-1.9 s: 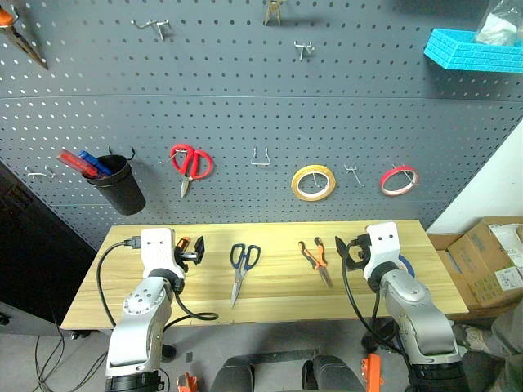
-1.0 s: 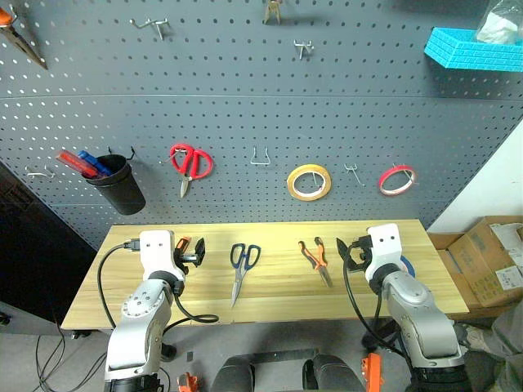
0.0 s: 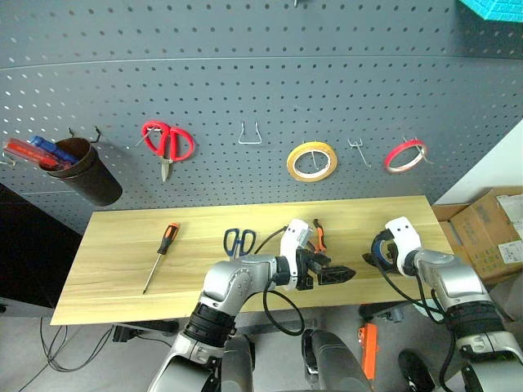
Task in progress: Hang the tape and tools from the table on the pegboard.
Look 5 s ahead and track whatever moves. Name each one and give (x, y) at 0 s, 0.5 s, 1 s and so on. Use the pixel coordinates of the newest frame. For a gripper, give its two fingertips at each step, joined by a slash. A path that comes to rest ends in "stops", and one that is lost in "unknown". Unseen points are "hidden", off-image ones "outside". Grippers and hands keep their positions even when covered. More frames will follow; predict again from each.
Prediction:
blue tape roll: (392, 250) (392, 248) (392, 251) (382, 222) (377, 189) (360, 186) (348, 181) (343, 179) (341, 171) (351, 163) (356, 159)
orange and black pliers: (317, 243) (317, 241) (318, 240) (315, 249) (312, 255) (309, 256) (308, 256) (308, 256) (309, 251) (312, 245) (312, 239)
blue-handled scissors: (237, 255) (237, 252) (237, 252) (237, 261) (236, 268) (236, 271) (235, 272) (234, 273) (234, 266) (236, 258) (236, 253)
orange and black screwdriver: (163, 254) (161, 251) (162, 250) (164, 258) (164, 266) (163, 270) (162, 271) (161, 272) (161, 266) (160, 257) (161, 252)
left gripper: (331, 260)/(356, 273) (332, 264)/(357, 277) (330, 254)/(355, 268) (318, 229)/(339, 241) (312, 209)/(332, 218) (309, 206)/(328, 214) (300, 210)/(320, 218) (287, 217)/(307, 226) (258, 240)/(282, 252) (251, 254)/(277, 267) (244, 261)/(271, 273)
right gripper: (363, 256)/(398, 249) (370, 251)/(400, 246) (376, 260)/(389, 257) (361, 241)/(370, 236) (354, 210)/(363, 203) (340, 206)/(348, 199) (330, 212)/(346, 201) (325, 226)/(354, 208) (317, 237)/(347, 222) (312, 246)/(341, 237) (307, 248)/(331, 243)

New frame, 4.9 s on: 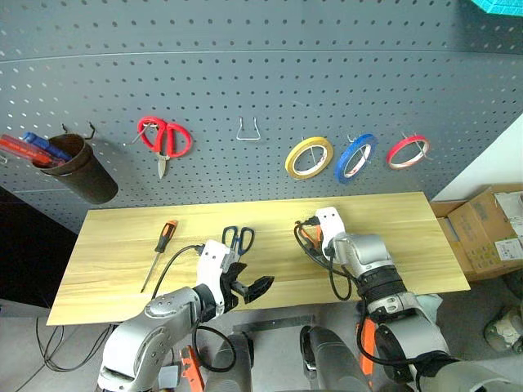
blue tape roll: (355, 158) (358, 161) (360, 164) (367, 174) (367, 178) (364, 179) (365, 177) (360, 171) (357, 162) (359, 160) (360, 158)
orange and black pliers: (314, 241) (307, 231) (300, 221) (261, 126) (253, 106) (266, 126) (274, 137) (272, 140) (265, 131) (265, 128) (264, 126)
blue-handled scissors: (236, 253) (238, 255) (239, 257) (246, 259) (248, 260) (248, 260) (247, 260) (244, 260) (239, 256) (236, 254) (230, 238)
orange and black screwdriver: (160, 252) (162, 253) (164, 253) (173, 252) (176, 252) (176, 252) (175, 252) (170, 254) (164, 252) stops
left gripper: (248, 265)/(275, 278) (232, 246)/(258, 254) (216, 226)/(241, 231) (210, 186)/(235, 186) (220, 173)/(246, 173) (224, 176)/(250, 176) (217, 196)/(245, 197) (211, 232)/(242, 233) (209, 271)/(245, 271) (223, 263)/(238, 264) (222, 249)/(228, 250)
right gripper: (309, 250)/(333, 245) (301, 239)/(320, 234) (294, 229)/(307, 224) (254, 138)/(265, 133) (248, 121)/(258, 117) (261, 141)/(271, 137) (270, 167)/(292, 155) (273, 211)/(297, 188) (271, 264)/(282, 228) (271, 263)/(281, 226) (268, 251)/(280, 214)

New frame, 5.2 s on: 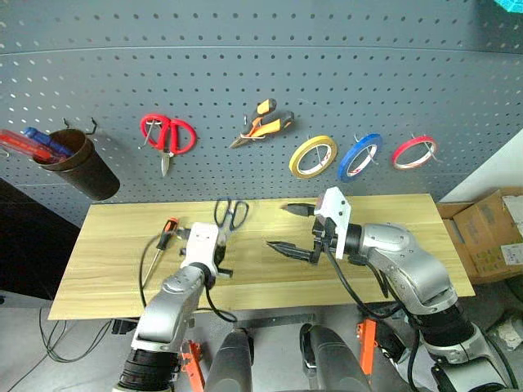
blue tape roll: (360, 158) (367, 164) (368, 175) (367, 179) (366, 180) (365, 180) (364, 180) (361, 180) (355, 177) (358, 165) (365, 150)
orange and black pliers: (263, 125) (275, 131) (277, 142) (279, 147) (279, 148) (278, 148) (278, 148) (276, 148) (270, 147) (269, 132) (266, 113)
blue-handled scissors: (226, 228) (188, 216) (172, 180) (177, 172) (182, 170) (186, 169) (199, 170) (182, 171) (187, 170) (181, 157) (163, 142)
orange and black screwdriver: (161, 249) (168, 249) (174, 252) (178, 254) (178, 255) (178, 255) (177, 255) (177, 256) (172, 258) (168, 250) (159, 241)
left gripper: (217, 243)/(224, 243) (175, 234)/(184, 236) (161, 208)/(170, 209) (167, 202)/(175, 203) (172, 199)/(180, 200) (176, 199)/(185, 201) (186, 198)/(195, 201) (172, 198)/(181, 199) (145, 220)/(186, 221) (112, 241)/(156, 243) (138, 231)/(178, 234)
right gripper: (266, 243)/(280, 207) (260, 218)/(283, 188) (256, 206)/(279, 176) (256, 199)/(282, 170) (258, 196)/(283, 168) (260, 198)/(284, 170) (260, 198)/(284, 169) (261, 197)/(285, 169) (259, 203)/(285, 174) (214, 251)/(232, 210) (182, 267)/(195, 220)

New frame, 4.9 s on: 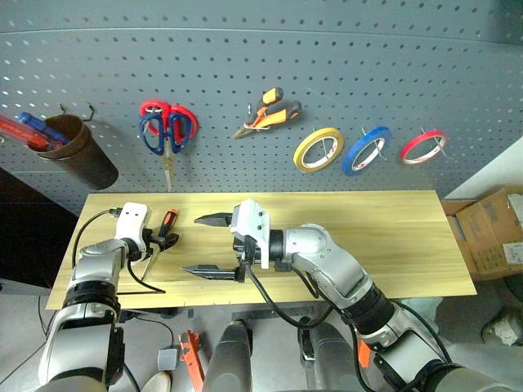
blue tape roll: (366, 151) (360, 144) (359, 144) (369, 157) (371, 171) (371, 180) (370, 183) (368, 183) stops
orange and black pliers: (268, 114) (257, 109) (256, 109) (278, 118) (283, 131) (285, 141) (284, 144) (282, 145) stops
blue-handled scissors: (166, 143) (152, 140) (150, 140) (180, 142) (197, 151) (207, 159) (208, 162) stops
orange and black screwdriver: (160, 241) (153, 240) (156, 240) (100, 142) (87, 109) (92, 105) (103, 80) (111, 76) (115, 105) (113, 132) (121, 148)
left gripper: (136, 233)/(177, 236) (142, 225)/(182, 226) (159, 225)/(170, 227) (93, 121)/(110, 120) (74, 86)/(93, 84) (76, 83)/(95, 80) (88, 55)/(107, 52) (97, 51)/(116, 48) (100, 81)/(120, 79) (95, 111)/(116, 108) (93, 108)/(131, 106)
right gripper: (181, 268)/(194, 220) (184, 265)/(199, 220) (188, 257)/(203, 214) (209, 180)/(236, 152) (212, 142)/(244, 120) (213, 126)/(247, 107) (212, 130)/(246, 109) (216, 133)/(250, 113) (220, 134)/(254, 115) (222, 136)/(255, 116) (226, 138)/(258, 118)

